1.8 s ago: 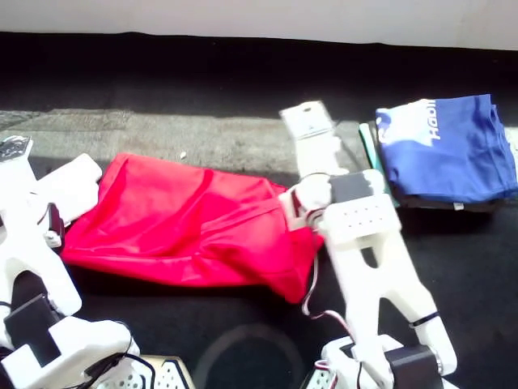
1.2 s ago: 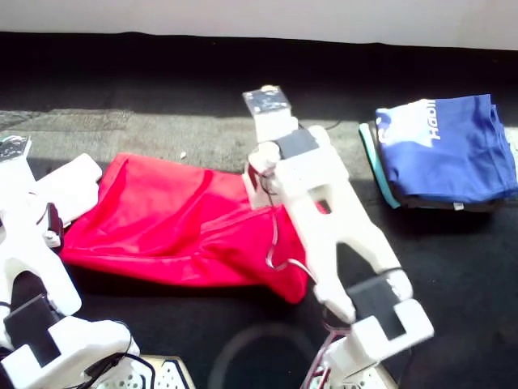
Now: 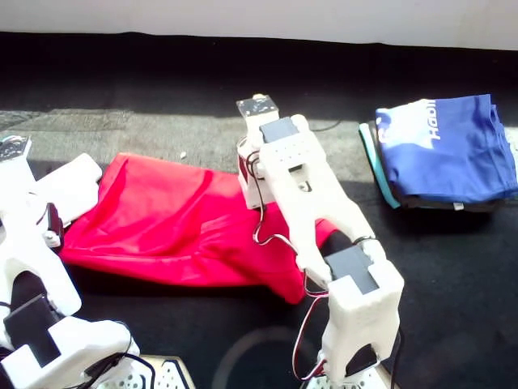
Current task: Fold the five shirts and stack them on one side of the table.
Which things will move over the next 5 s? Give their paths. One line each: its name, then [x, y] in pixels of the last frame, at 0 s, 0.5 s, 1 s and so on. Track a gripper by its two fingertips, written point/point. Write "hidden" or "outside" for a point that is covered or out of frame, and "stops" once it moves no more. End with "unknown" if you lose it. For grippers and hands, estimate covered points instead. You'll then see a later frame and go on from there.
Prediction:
red T-shirt: [201, 227] [201, 228] [200, 230] [199, 232] [200, 229] [201, 229] [201, 229] [201, 229] [231, 209] [261, 178] [272, 150]
left gripper: [61, 256]/[57, 256] [61, 256]/[57, 256] [61, 256]/[57, 256] [61, 256]/[57, 256] [61, 256]/[57, 256] [61, 256]/[57, 256] [61, 256]/[57, 256] [61, 256]/[57, 256] [80, 219]/[75, 219] [93, 183]/[88, 183] [76, 134]/[70, 134]
right gripper: [264, 207]/[289, 196] [265, 211]/[288, 200] [252, 228]/[276, 212] [251, 244]/[272, 227] [261, 233]/[284, 216] [266, 223]/[291, 207] [269, 230]/[287, 217] [276, 227]/[284, 222] [336, 164]/[342, 162] [376, 84]/[383, 83] [391, 22]/[400, 23]

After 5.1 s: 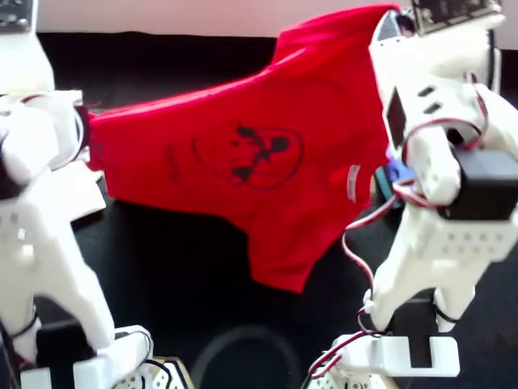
red T-shirt: [274, 144] [278, 168] [283, 191] [287, 215] [265, 195] [247, 182] [247, 194] [247, 205] [247, 216] [249, 222] [251, 228]
left gripper: [71, 123]/[65, 123] [50, 135]/[43, 135] [29, 146]/[22, 147] [8, 158]/[0, 159] [56, 122]/[49, 122] [96, 97]/[91, 97] [106, 116]/[101, 116] [116, 134]/[112, 134] [125, 156]/[120, 156] [129, 189]/[123, 189] [132, 223]/[126, 222]
right gripper: [393, 11]/[402, 11] [433, 32]/[441, 33] [472, 53]/[479, 55] [512, 75]/[516, 76] [423, 35]/[429, 36] [352, 11]/[359, 11] [349, 49]/[355, 49] [346, 88]/[352, 86] [345, 127]/[351, 125] [349, 169]/[355, 167] [353, 211]/[360, 209]

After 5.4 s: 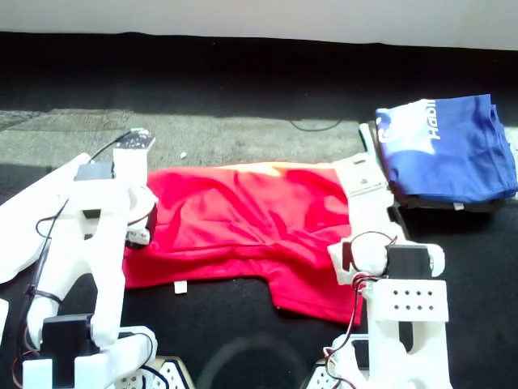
red T-shirt: [253, 233] [253, 233] [253, 233] [251, 222] [250, 208] [249, 199] stops
left gripper: [134, 250]/[128, 249] [126, 219]/[117, 219] [117, 189]/[106, 189] [127, 177]/[117, 177] [141, 169]/[133, 169] [146, 159]/[139, 159] [143, 169]/[135, 169] [143, 206]/[136, 205] [140, 222]/[133, 221] stops
right gripper: [356, 245]/[364, 243] [351, 224]/[365, 221] [345, 203]/[365, 198] [339, 190]/[357, 186] [333, 179]/[346, 175] [326, 171]/[337, 169] [317, 184]/[328, 181] [304, 224]/[314, 220] [303, 245]/[312, 241] [321, 228]/[330, 224] [305, 235]/[314, 231]

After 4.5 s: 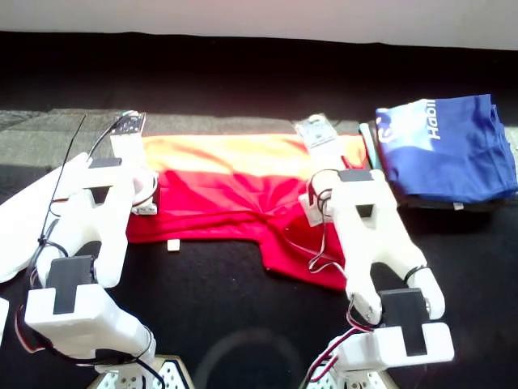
left gripper: [139, 222]/[133, 221] [140, 220]/[134, 219] [142, 218]/[135, 217] [140, 217]/[133, 217] [133, 220]/[127, 219] [124, 207]/[117, 207] [118, 201]/[112, 201] [121, 209]/[114, 209] stops
right gripper: [321, 228]/[330, 224] [305, 235]/[314, 231] [290, 243]/[297, 238] [277, 243]/[285, 238] [248, 227]/[257, 222] [229, 234]/[237, 228] [236, 249]/[243, 242] [267, 263]/[273, 256] [279, 273]/[283, 264] [289, 279]/[293, 268] [292, 283]/[299, 265]

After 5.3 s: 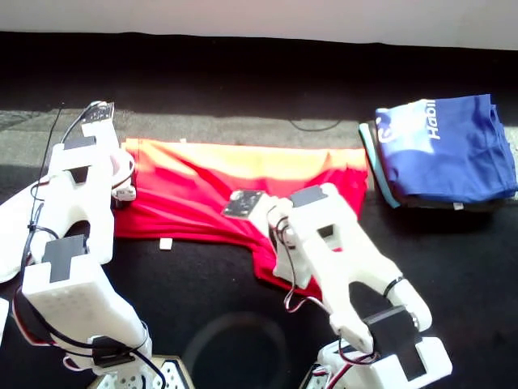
red T-shirt: [242, 206] [242, 206] [242, 205] [239, 194] [237, 183] [237, 181] [236, 182] [235, 183] [235, 184] [237, 184] [231, 187]
left gripper: [121, 211]/[115, 211] [121, 211]/[115, 211] [121, 211]/[115, 211] [121, 211]/[115, 211] [121, 211]/[115, 211] [125, 207]/[114, 208] [130, 199]/[112, 203] [136, 192]/[111, 198] [136, 186]/[107, 194] [135, 186]/[117, 191] [123, 188]/[117, 189]
right gripper: [289, 284]/[299, 259] [285, 296]/[294, 273] [297, 271]/[300, 264] [303, 218]/[307, 213] [304, 171]/[309, 167] [301, 159]/[309, 155] [297, 166]/[308, 160] [292, 173]/[306, 165] [294, 182]/[312, 172] [328, 198]/[348, 191] [363, 250]/[379, 249]

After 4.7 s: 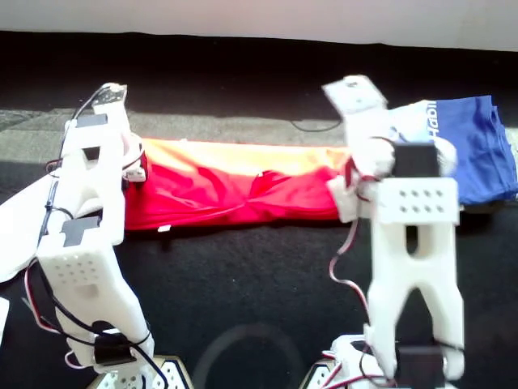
red T-shirt: [238, 184] [227, 189] [228, 187] [266, 184] [287, 176] [292, 174] [294, 179] stops
left gripper: [135, 188]/[125, 190] [116, 187]/[111, 188] [156, 176]/[151, 175] [265, 165]/[261, 163] [322, 142]/[318, 140] [318, 135]/[312, 132] [296, 143]/[287, 139] [304, 184]/[299, 181] [329, 189]/[324, 186] stops
right gripper: [350, 206]/[369, 202] [372, 280]/[386, 280] [365, 301]/[374, 301] stops

